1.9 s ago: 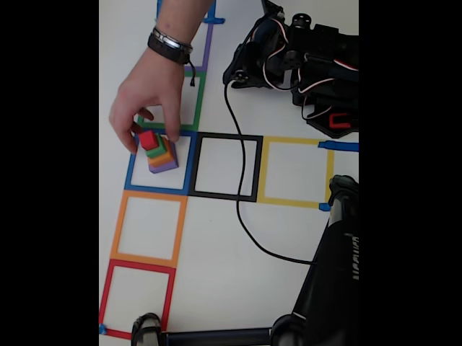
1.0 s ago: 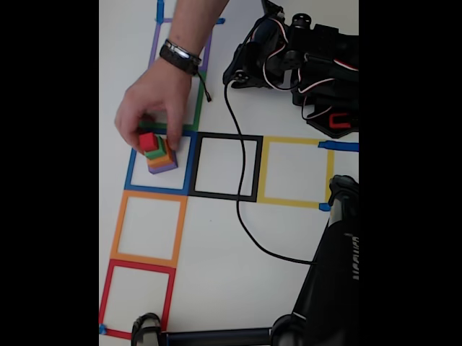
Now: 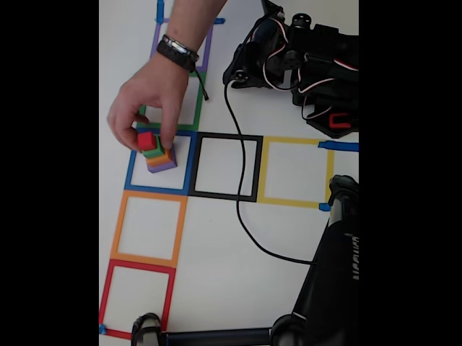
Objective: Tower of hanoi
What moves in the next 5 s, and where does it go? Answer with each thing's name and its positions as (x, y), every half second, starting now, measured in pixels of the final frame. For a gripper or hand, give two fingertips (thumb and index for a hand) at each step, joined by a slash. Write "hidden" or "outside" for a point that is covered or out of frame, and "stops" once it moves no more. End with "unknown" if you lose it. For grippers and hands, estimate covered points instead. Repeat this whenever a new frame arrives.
red block: (147, 141) (147, 141) (148, 142) (146, 133) (144, 123) (152, 50) (173, 17) stops
green block: (152, 147) (153, 147) (153, 147) (151, 138) (149, 130) (157, 59) (177, 25) stops
orange block: (158, 152) (158, 152) (158, 152) (156, 145) (154, 137) (160, 67) (180, 33) stops
purple block: (162, 157) (162, 157) (162, 157) (160, 150) (157, 143) (163, 74) (182, 40) stops
human hand: (166, 146)/(140, 150) (166, 142)/(136, 149) (181, 141)/(136, 151) (178, 138)/(138, 146) (175, 135)/(139, 141) (180, 69)/(147, 71) (199, 38)/(167, 35) (199, 38)/(167, 36) (200, 38)/(164, 36) (201, 37)/(161, 35) outside

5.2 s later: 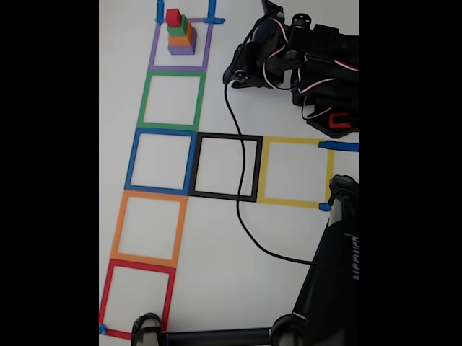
black robot gripper: (224, 82)/(225, 77) (224, 82)/(225, 77) (224, 82)/(225, 77) (224, 82)/(225, 77) (224, 82)/(225, 77) (224, 82)/(225, 77) (224, 82)/(225, 77) (224, 82)/(225, 77) (224, 82)/(225, 77) (224, 83)/(225, 78) (215, 86)/(216, 81)

